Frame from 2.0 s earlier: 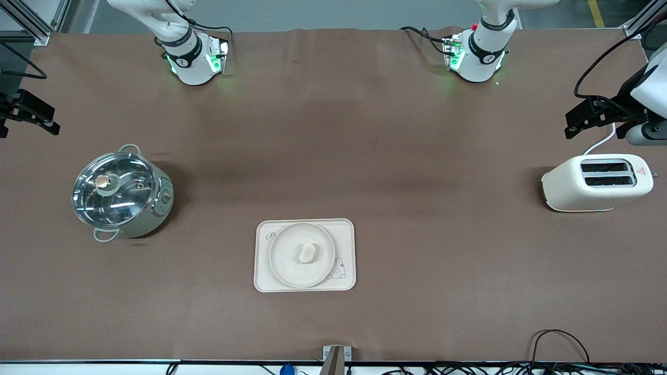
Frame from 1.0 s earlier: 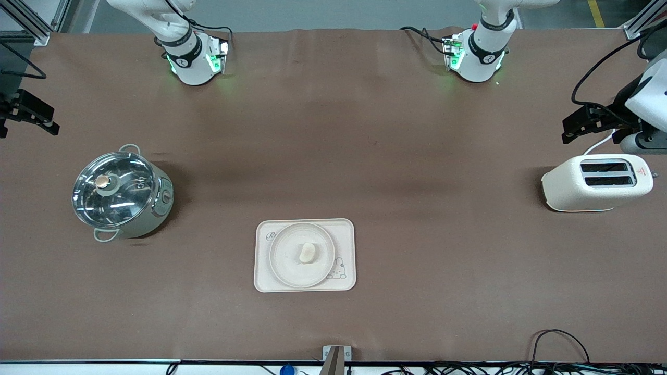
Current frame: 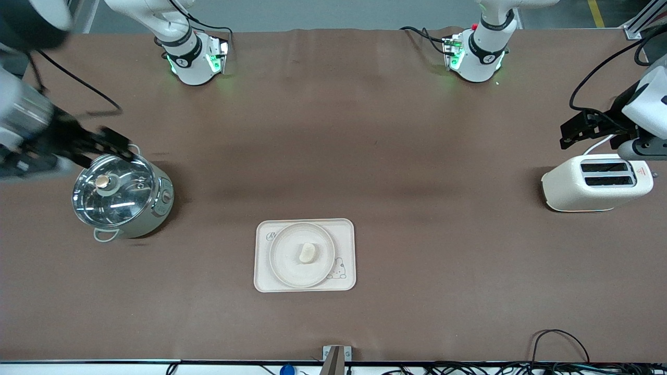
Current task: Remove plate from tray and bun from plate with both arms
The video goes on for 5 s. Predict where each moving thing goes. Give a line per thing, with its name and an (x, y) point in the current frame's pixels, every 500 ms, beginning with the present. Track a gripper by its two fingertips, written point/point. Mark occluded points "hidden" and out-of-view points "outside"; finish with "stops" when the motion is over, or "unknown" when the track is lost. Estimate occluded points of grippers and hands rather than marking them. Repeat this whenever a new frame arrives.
round cream plate: (302, 254) (302, 254) (302, 254) (302, 254) (302, 254) (303, 255) (304, 256) (299, 250) (287, 232) (290, 213) (298, 194)
small white bun: (307, 252) (307, 252) (307, 252) (307, 252) (307, 252) (308, 253) (309, 254) (305, 248) (292, 230) (295, 211) (303, 192)
robot's left gripper: (564, 145)/(610, 145) (565, 147)/(611, 147) (564, 149)/(610, 149) (563, 151)/(609, 150) (563, 151)/(609, 150) (561, 150)/(607, 150) (559, 152)/(605, 152) (556, 154)/(601, 154) (552, 158)/(597, 159) (549, 160)/(594, 161) (548, 162)/(592, 163)
robot's right gripper: (93, 165)/(131, 159) (206, 215)/(238, 215) (253, 237)/(280, 242) (269, 241)/(289, 246) (270, 244)/(282, 248) (270, 248)/(278, 251) (274, 250)/(275, 250) (279, 248)/(280, 248) (260, 232)/(261, 232) (268, 197)/(270, 197) (280, 180)/(281, 180)

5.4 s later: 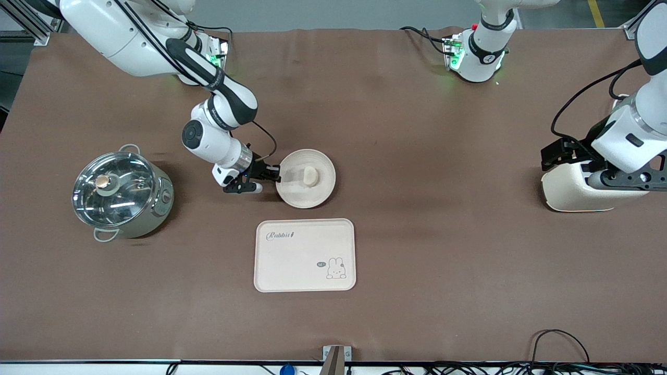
small white bun: (311, 175) (311, 175) (311, 175) (311, 175) hidden hidden hidden (340, 207) (428, 234) (462, 246) (462, 243)
robot's left gripper: (545, 167)/(588, 168) (515, 174)/(557, 176) (409, 193)/(444, 190) (333, 200)/(363, 194) (303, 185)/(326, 181) (301, 176)/(319, 173) (305, 176)/(316, 175) (322, 195)/(329, 193) (431, 237)/(438, 234) (467, 251)/(474, 247) (458, 240)/(465, 236)
robot's right gripper: (278, 180)/(279, 180) (268, 186)/(284, 185) (240, 193)/(264, 191) (124, 180)/(156, 177) (39, 132)/(86, 131) (23, 130)/(73, 128) (5, 132)/(57, 130) stops

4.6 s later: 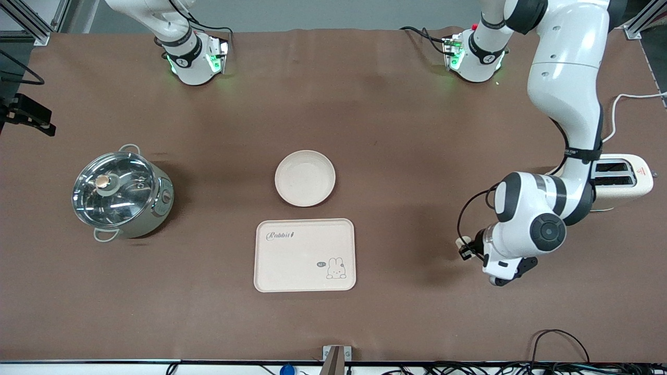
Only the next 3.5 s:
small white bun: (465, 247) (461, 241) (458, 236) stops
robot's left gripper: (465, 249)/(472, 245) (457, 237)/(464, 233) (457, 239)/(476, 229) (496, 245)/(529, 232) (528, 220)/(568, 210) (567, 162)/(616, 158) (580, 124)/(626, 125) (575, 110)/(622, 111)
robot's right gripper: (1, 133)/(52, 132) (3, 133)/(54, 131) (21, 134)/(66, 131) (18, 138)/(64, 135) (22, 139)/(66, 136) (28, 140)/(72, 136) stops

